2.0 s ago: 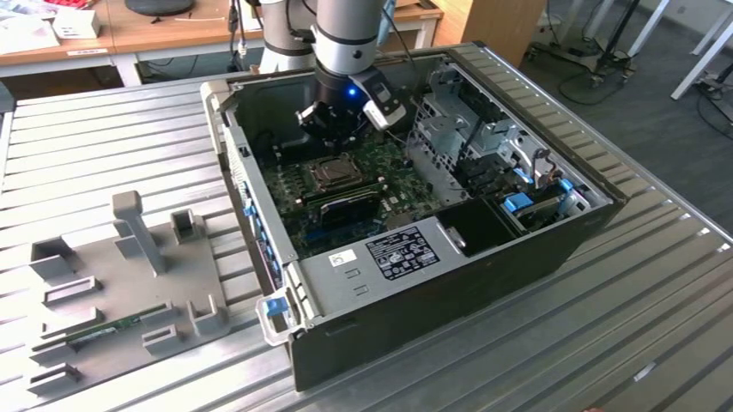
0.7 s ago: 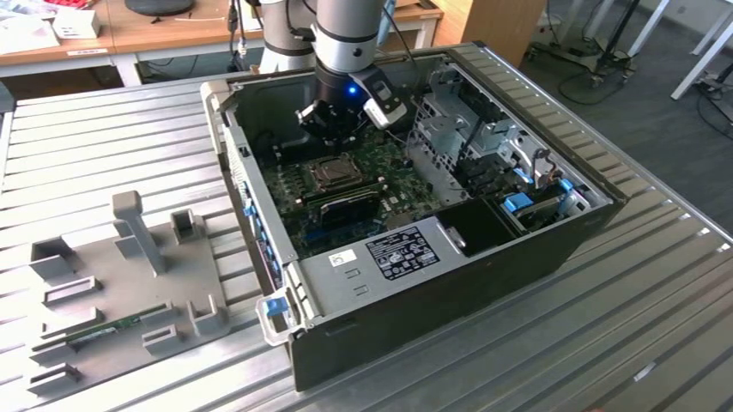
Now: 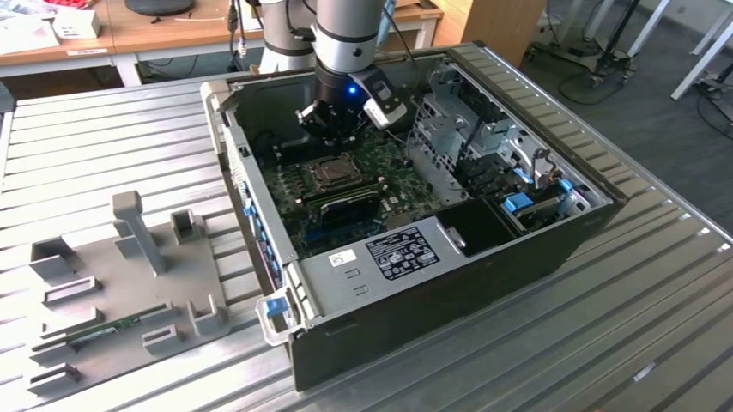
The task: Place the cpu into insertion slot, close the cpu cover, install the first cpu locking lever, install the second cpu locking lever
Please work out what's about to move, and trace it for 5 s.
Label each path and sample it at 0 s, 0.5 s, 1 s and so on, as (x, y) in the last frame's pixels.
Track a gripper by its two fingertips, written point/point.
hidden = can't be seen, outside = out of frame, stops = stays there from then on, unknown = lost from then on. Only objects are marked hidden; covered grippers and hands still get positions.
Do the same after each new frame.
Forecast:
gripper: (337, 152)/(337, 152) (337, 151)/(337, 151) (338, 153)/(338, 153) (340, 156)/(340, 156) (342, 159)/(342, 159) (344, 162)/(343, 162) stops

